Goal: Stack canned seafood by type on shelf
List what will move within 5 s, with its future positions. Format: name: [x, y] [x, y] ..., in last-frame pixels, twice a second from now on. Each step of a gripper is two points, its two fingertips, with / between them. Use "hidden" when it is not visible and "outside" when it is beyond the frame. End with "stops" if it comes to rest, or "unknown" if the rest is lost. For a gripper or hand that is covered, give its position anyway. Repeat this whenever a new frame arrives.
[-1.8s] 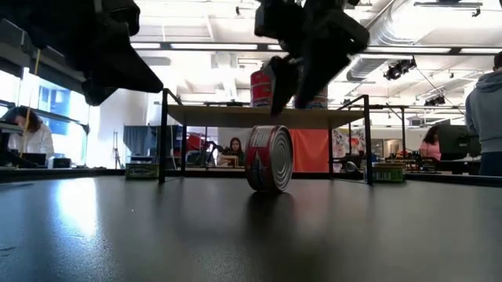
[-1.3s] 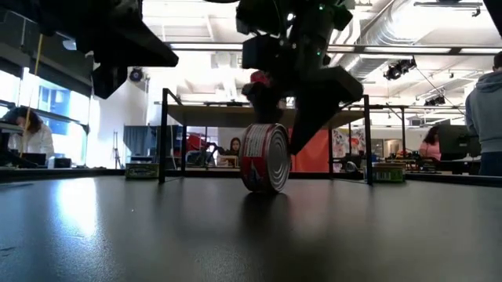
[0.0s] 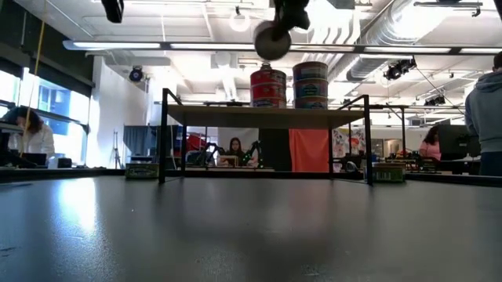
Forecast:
red tuna can: [272, 41] [270, 60] [267, 61] [266, 62] [265, 63] stops
right gripper: [275, 31]/[278, 41] [272, 47]/[278, 56] [269, 48]/[274, 61] [266, 49]/[271, 64] [265, 49]/[270, 65] [265, 49]/[269, 66] [265, 49]/[270, 67] [263, 50]/[267, 67] [262, 41]/[263, 56] [261, 31]/[260, 45] outside

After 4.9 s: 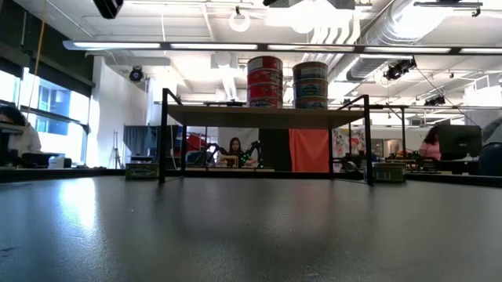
green albacore tuna can: hidden hidden hidden hidden hidden hidden [278, 182] [260, 181] [260, 181] [259, 181] [264, 180]
left gripper: outside outside outside outside [182, 70]/[179, 76] [215, 89]/[211, 96] [214, 120]/[210, 125] [195, 154]/[192, 159] [214, 189]/[209, 194] [212, 187]/[207, 192] [219, 183]/[215, 187]
right gripper: outside outside outside outside outside [449, 92]/[454, 95] [281, 162]/[285, 164] [357, 137]/[361, 139] [330, 190]/[335, 192] [303, 178]/[311, 182] [301, 170]/[309, 173]

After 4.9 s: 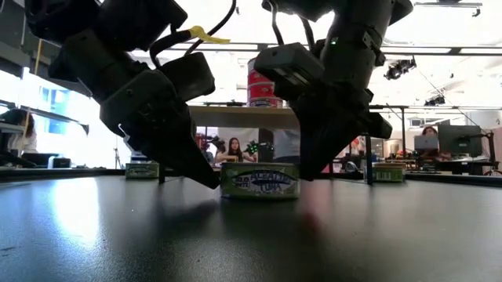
green albacore tuna can: [260, 181] [283, 177] [306, 173] [323, 171] [321, 177] [319, 181] [318, 180] [310, 173] [303, 167] [293, 163] [282, 161]
left gripper: [219, 183]/[215, 188] [220, 180]/[215, 184] [221, 177]/[216, 181] [226, 172]/[222, 176] [251, 163]/[247, 168] [273, 155]/[269, 159] [286, 149]/[282, 153] [276, 157]/[273, 161] [267, 165]/[263, 169] [236, 141]/[232, 144] [200, 108]/[196, 112]
right gripper: [302, 178]/[310, 181] [297, 138]/[304, 141] [291, 99]/[298, 101] [294, 78]/[300, 80] [330, 131]/[337, 133] [356, 158]/[364, 160] [364, 148]/[371, 150] [350, 144]/[357, 146] [336, 140]/[342, 143] [315, 116]/[328, 127] [291, 87]/[313, 109]

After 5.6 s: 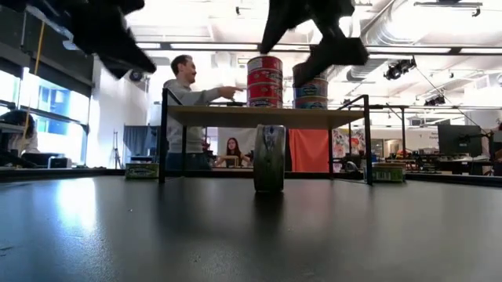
green albacore tuna can: [269, 158] [269, 159] [268, 160] [248, 118] [222, 66] [229, 56] [227, 82] [208, 94] [208, 96] stops
left gripper: [156, 68]/[152, 72] [154, 55]/[150, 59] [151, 41]/[147, 45] outside outside outside outside outside outside outside outside
right gripper: [263, 53]/[296, 87] [252, 96]/[292, 116] [241, 139]/[288, 145] [231, 101]/[269, 107] [220, 43]/[246, 52] [237, 39]/[244, 62] [233, 69]/[239, 84] [219, 81]/[227, 102] [215, 85]/[222, 98] [212, 88]/[218, 94] [208, 92]/[213, 90]

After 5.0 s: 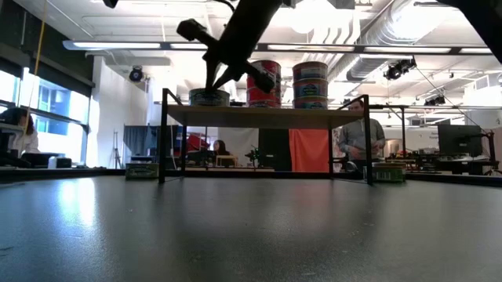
green can with barcode: hidden hidden hidden hidden hidden hidden hidden [152, 184] [212, 184] [221, 184] [246, 185]
left gripper: outside outside outside [74, 52]/[70, 57] [35, 47]/[31, 52] outside outside [169, 135]/[163, 139] [191, 120]/[186, 125] [154, 165]/[147, 171] [192, 183]/[182, 190]
right gripper: [208, 92]/[213, 90] [244, 86]/[248, 86] [280, 81]/[284, 82] [363, 69]/[367, 71] [453, 57]/[458, 60] outside outside outside [361, 99]/[369, 104] [297, 165]/[305, 170] [292, 185]/[298, 188]

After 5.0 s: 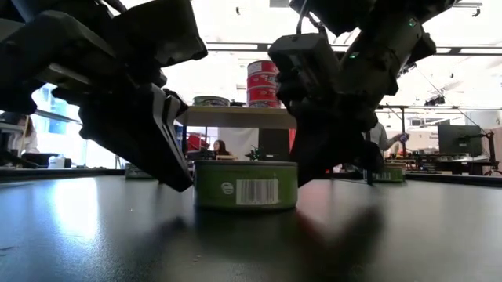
green can with barcode: [246, 185] [243, 184] [237, 171] [230, 131] [245, 137] [267, 150] [289, 161] [315, 177] [335, 190] stops
left gripper: [192, 183]/[182, 190] [187, 185]/[177, 192] [190, 193]/[180, 200] [194, 202]/[184, 209] [231, 203]/[221, 209] [237, 199]/[227, 206] [235, 186]/[226, 193] [249, 169]/[242, 175] [262, 159]/[255, 164] [267, 172]/[259, 178] [271, 180]/[262, 186]
right gripper: [292, 185]/[298, 188] [300, 190]/[311, 196] [288, 162]/[296, 167] [276, 93]/[286, 100] [248, 81]/[259, 86] [246, 84]/[255, 89] [291, 101]/[301, 107] [359, 135]/[371, 140] [411, 165]/[423, 170] [395, 182]/[406, 186] [386, 192]/[395, 196]

